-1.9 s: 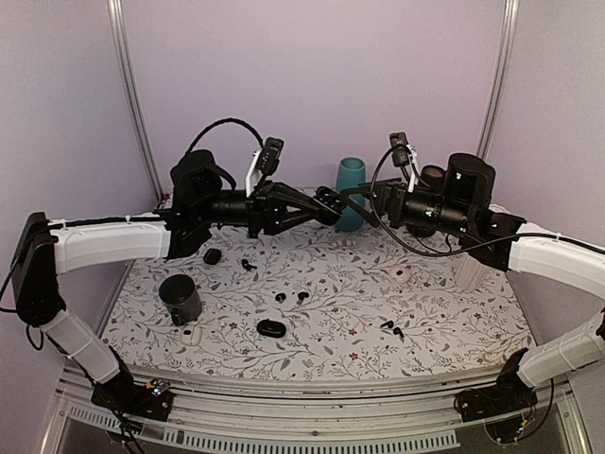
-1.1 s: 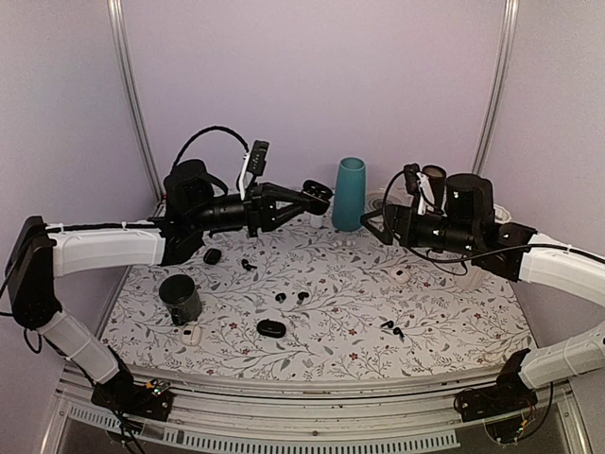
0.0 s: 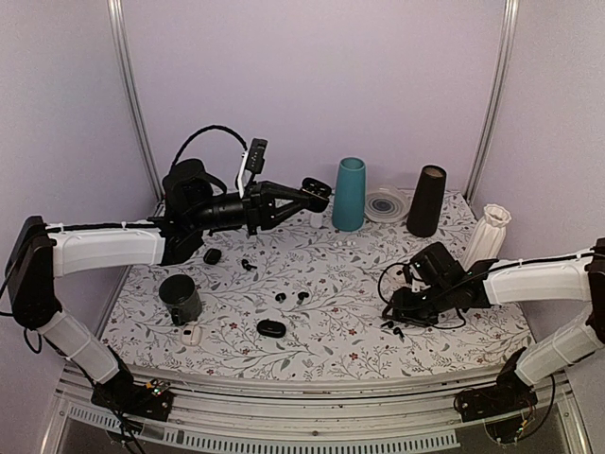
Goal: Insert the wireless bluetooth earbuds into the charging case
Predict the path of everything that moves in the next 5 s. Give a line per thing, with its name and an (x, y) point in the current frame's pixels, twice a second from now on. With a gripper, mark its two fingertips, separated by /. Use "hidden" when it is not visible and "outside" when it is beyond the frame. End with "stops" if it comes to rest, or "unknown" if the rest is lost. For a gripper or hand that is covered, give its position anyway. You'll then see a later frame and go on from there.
black earbud charging case: (317, 195) (317, 195) (316, 198) (313, 197) (310, 197) (309, 196) (308, 197) (308, 198) stops
black stem earbud: (388, 324) (388, 324) (387, 324) (379, 324) (370, 323) (370, 323) (369, 323) stops
robot's right gripper: (384, 314)/(399, 319) (380, 318)/(394, 322) (378, 322)/(392, 327) (367, 317)/(381, 322) (362, 313)/(376, 316) (363, 319)/(375, 320) (366, 321)/(378, 322) (362, 319)/(372, 320) (361, 317)/(371, 317) (362, 322)/(372, 321) (361, 322)/(368, 320)

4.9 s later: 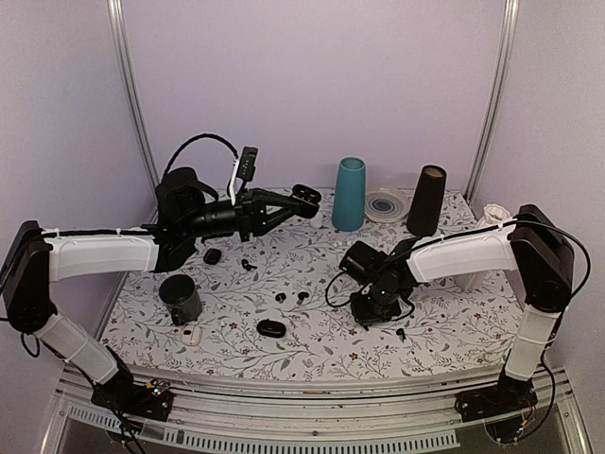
black earbud charging case: (305, 201) (305, 201) (305, 200) (300, 194) (296, 188) (306, 200) (319, 209) (321, 197) (321, 187) stops
black stem earbud: (365, 324) (364, 324) (362, 324) (355, 300) (343, 238) (338, 203) (329, 177) (324, 171) (322, 173) (321, 177) (320, 179)
robot's left gripper: (296, 203)/(297, 207) (296, 203)/(297, 206) (296, 202)/(297, 205) (292, 197)/(294, 200) (288, 192)/(290, 195) (298, 203)/(300, 205) (311, 213)/(314, 216) (314, 201)/(318, 205) (316, 189)/(322, 193) stops
robot's right gripper: (361, 321)/(368, 320) (360, 322)/(368, 321) (359, 322)/(364, 321) (353, 299)/(357, 298) (341, 234)/(346, 234) (337, 196)/(342, 197) (331, 169)/(336, 171) (327, 163)/(330, 165) (322, 163)/(326, 165) (320, 165)/(323, 167) (318, 167)/(321, 169)

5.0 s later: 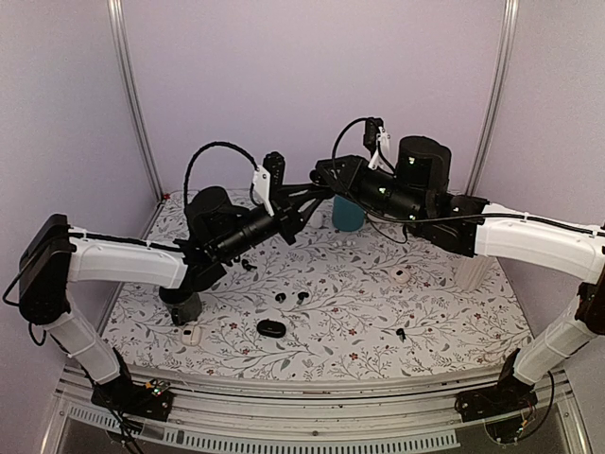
black earbud charging case: (322, 184) (321, 184) (320, 185) (319, 184) (317, 183) (314, 181) (298, 176) (289, 171) stops
black stem earbud: (320, 180) (320, 183) (320, 186) (318, 186) (317, 185) (314, 183) (298, 177) (289, 172) stops
robot's left gripper: (317, 189)/(323, 194) (316, 188)/(322, 193) (314, 189)/(320, 193) (313, 188)/(319, 192) (311, 187)/(317, 191) (308, 185)/(314, 189) (291, 180)/(296, 183) (282, 176)/(287, 180) stops
robot's right gripper: (318, 167)/(321, 169) (316, 169)/(320, 171) (316, 174)/(320, 176) (315, 174)/(320, 176) (313, 176)/(320, 180) (317, 175)/(329, 180) (349, 206)/(362, 210) (377, 282)/(391, 285) (390, 322)/(405, 324) (394, 334)/(410, 336) (387, 334)/(402, 337)

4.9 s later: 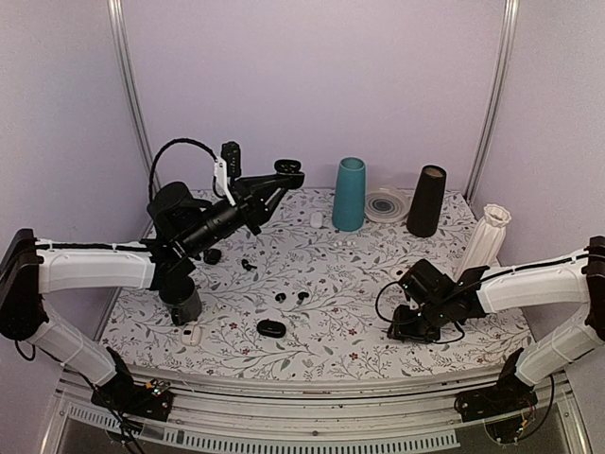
black earbud charging case: (289, 174) (289, 175) (288, 175) (287, 174) (287, 175) (287, 178) (286, 178) (295, 191) (309, 203) (318, 208) (326, 212)
black stem earbud: (289, 175) (289, 176) (288, 176) (287, 175) (287, 176) (287, 179) (286, 179) (295, 191) (309, 204) (318, 209) (326, 213)
black stem earbud: (401, 334) (401, 334) (398, 333) (395, 332) (394, 332) (393, 332) (386, 317) (372, 275) (361, 232) (352, 215) (343, 201)
robot's left gripper: (282, 178)/(287, 182) (282, 180)/(287, 184) (281, 180)/(286, 183) (280, 178)/(285, 182) (280, 179)/(285, 183) (280, 182)/(285, 185) (280, 181)/(284, 185) (287, 192)/(291, 195) (302, 206)/(305, 208) (315, 220)/(318, 221) (320, 217)/(322, 217)
robot's right gripper: (388, 334)/(404, 337) (386, 335)/(403, 337) (385, 325)/(399, 326) (389, 327)/(403, 326) (388, 329)/(399, 328) (389, 328)/(394, 328) (383, 311)/(388, 311) (372, 268)/(378, 268) (362, 219)/(368, 219) (353, 195)/(359, 195) (340, 190)/(346, 190)

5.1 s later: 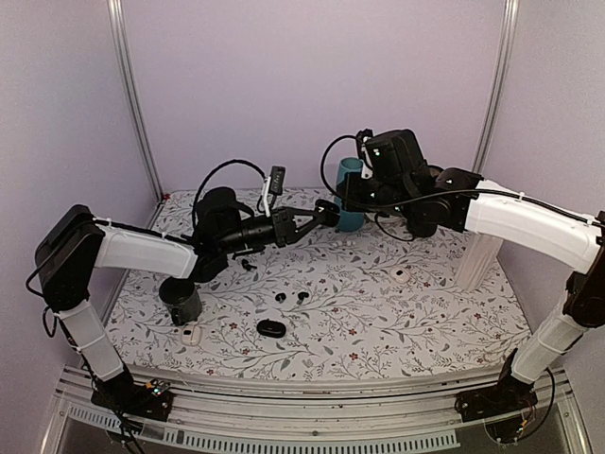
black earbud charging case: (327, 213) (328, 207) (327, 206) (327, 205) (324, 201) (321, 200) (321, 196) (321, 191) stops
black stem earbud: (327, 214) (328, 208) (327, 207) (327, 206) (324, 202) (321, 201) (321, 197) (321, 192) (321, 194) hidden hidden
black stem earbud: (342, 199) (331, 201) (330, 201) (330, 200) (327, 200) (324, 200) (324, 197) (323, 193) (324, 195) hidden hidden
robot's left gripper: (320, 216)/(322, 217) (321, 209)/(323, 210) (320, 208)/(323, 208) (320, 207)/(322, 208) (317, 202)/(320, 203) (315, 203)/(317, 205) (314, 199)/(316, 201) (312, 193)/(313, 197) (312, 195)/(312, 199) (308, 191)/(308, 194) (308, 191)/(308, 194)
robot's right gripper: (339, 189)/(345, 190) (333, 194)/(339, 194) (333, 194)/(339, 194) (332, 194)/(337, 195) (328, 194)/(333, 195) (321, 194)/(331, 195) (327, 184)/(343, 188) (340, 173)/(358, 181) (329, 178)/(332, 180) (326, 183)/(322, 184) (330, 178)/(322, 178)

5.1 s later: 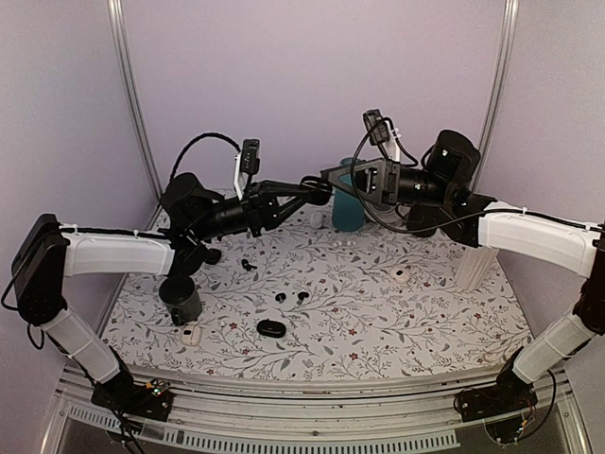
black earbud charging case: (317, 190) (316, 190) (318, 189) (317, 191) (326, 190) (363, 225) (388, 258) (410, 287) (415, 294) (416, 299) (417, 300)
robot's left gripper: (308, 191)/(308, 194) (308, 191)/(307, 193) (311, 190)/(310, 191) (311, 191)/(310, 193) (299, 187)/(304, 194) (283, 183)/(296, 191) (280, 184)/(294, 191) stops
robot's right gripper: (330, 177)/(323, 177) (326, 184)/(324, 184) (324, 189)/(324, 189) (322, 193)/(323, 193) (331, 191)/(333, 192) (365, 222)/(369, 224) (400, 275)/(404, 278) (413, 286)/(417, 290) (416, 292)/(420, 295) (416, 293)/(428, 302) (412, 280)/(435, 296)

